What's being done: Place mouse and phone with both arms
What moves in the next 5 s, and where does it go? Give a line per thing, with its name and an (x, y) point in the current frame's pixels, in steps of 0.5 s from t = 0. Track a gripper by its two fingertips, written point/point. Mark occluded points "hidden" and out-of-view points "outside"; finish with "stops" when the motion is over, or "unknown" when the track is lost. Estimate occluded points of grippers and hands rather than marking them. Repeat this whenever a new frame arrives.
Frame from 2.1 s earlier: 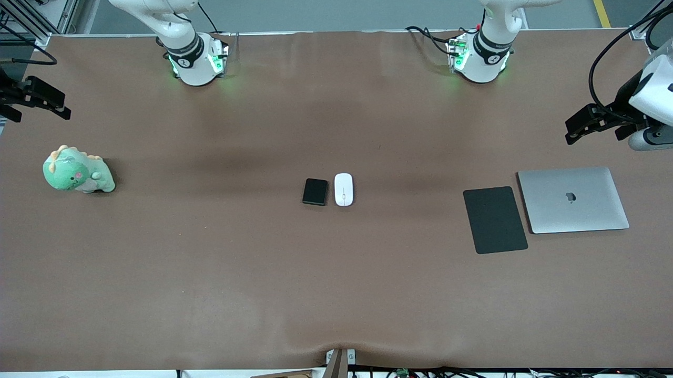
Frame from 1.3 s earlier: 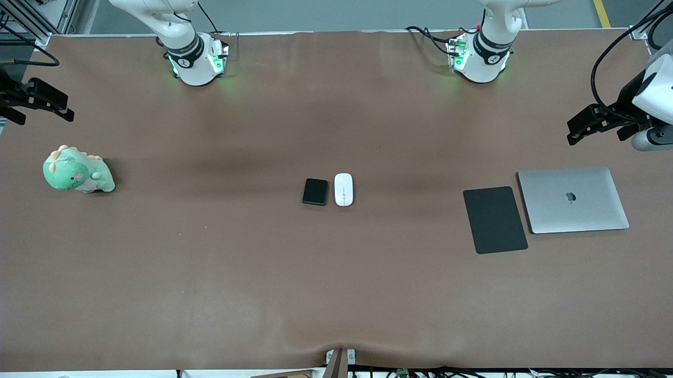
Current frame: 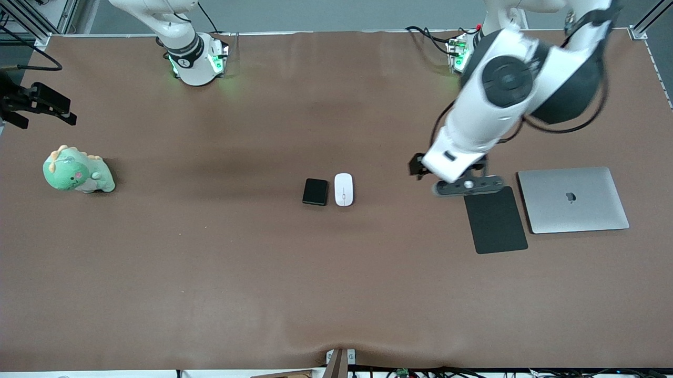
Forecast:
white computer mouse: (344, 189) (344, 189) (344, 189) (344, 189) (344, 189) (354, 193) (390, 207) (426, 220) (452, 220) (479, 220) (504, 219)
robot's left gripper: (418, 176)/(455, 173) (366, 193)/(398, 190) (344, 192)/(373, 190) (331, 189)/(358, 187) (332, 188)/(357, 186) (336, 188)/(354, 187) (349, 199)/(367, 197) (421, 226)/(442, 223) (495, 233)/(516, 229) (513, 227)/(533, 223) (497, 224)/(515, 221)
robot's right gripper: (30, 125)/(74, 122) (30, 125)/(75, 122) (28, 125)/(73, 122) (34, 133)/(77, 130) (45, 143)/(85, 140) (68, 151)/(105, 148) (91, 154)/(127, 150) (128, 162)/(162, 158) (163, 168)/(196, 166) (202, 171)/(235, 171) (236, 177)/(268, 177)

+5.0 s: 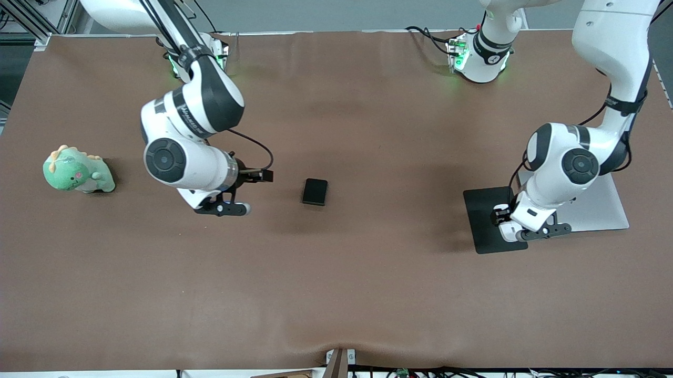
small black phone: (316, 191) (316, 191) (316, 191) (316, 191) (316, 191) (316, 191) (315, 191) (308, 194) (287, 201) (260, 195) (233, 190)
robot's left gripper: (497, 224)/(516, 221) (489, 222)/(507, 220) (494, 224)/(511, 222) (492, 225)/(509, 223) (488, 225)/(505, 223) (485, 225)/(506, 223) (484, 226)/(510, 223) (483, 229)/(510, 226) (491, 228)/(520, 225) (520, 219)/(555, 214) (544, 203)/(585, 196)
robot's right gripper: (236, 176)/(267, 177) (264, 183)/(294, 184) (289, 189)/(317, 189) (296, 186)/(323, 187) (303, 186)/(329, 188) (304, 187)/(330, 190) (306, 188)/(327, 191) (298, 188)/(319, 191) (278, 194)/(300, 199) (252, 185)/(274, 190) (227, 180)/(248, 185)

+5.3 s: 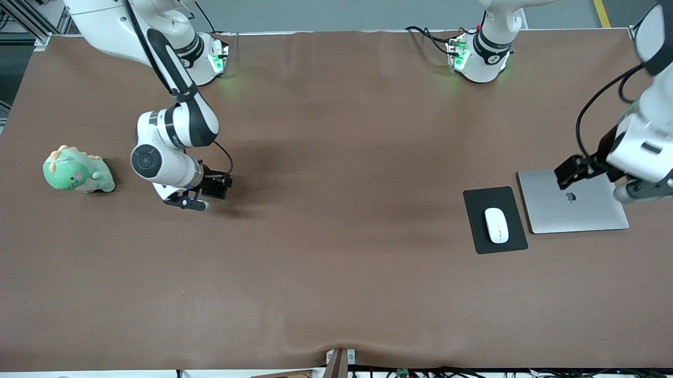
small black phone: (214, 186) (192, 183) (175, 180) (166, 177) stops
robot's left gripper: (562, 186)/(607, 179) (577, 142)/(629, 140) (569, 110)/(618, 110) (571, 104)/(619, 103) (570, 105)/(618, 104) (569, 110)/(616, 109) (575, 110)/(622, 109) (575, 111)/(622, 109) (576, 109)/(623, 107) (579, 108)/(627, 106) (585, 110)/(633, 107)
robot's right gripper: (207, 180)/(228, 183) (187, 177)/(207, 181) (165, 175)/(186, 178) (153, 173)/(173, 175) (153, 171)/(173, 173) (148, 173)/(172, 175) (134, 175)/(160, 177) (113, 175)/(141, 177) (81, 184)/(113, 185) (50, 186)/(88, 185) (37, 172)/(80, 170)

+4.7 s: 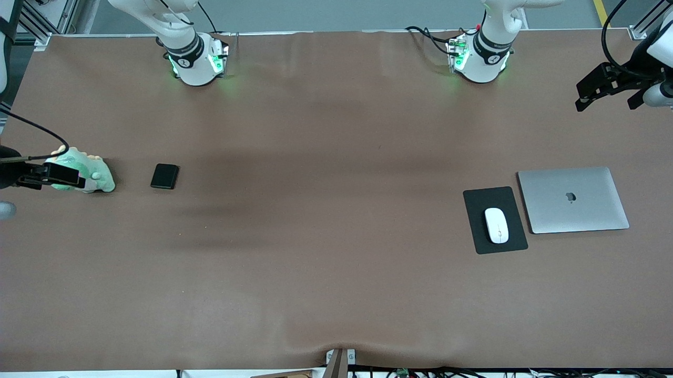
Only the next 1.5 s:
robot's right gripper: (43, 185)/(83, 184) (24, 151)/(69, 149) (18, 116)/(64, 114) (30, 109)/(73, 109)

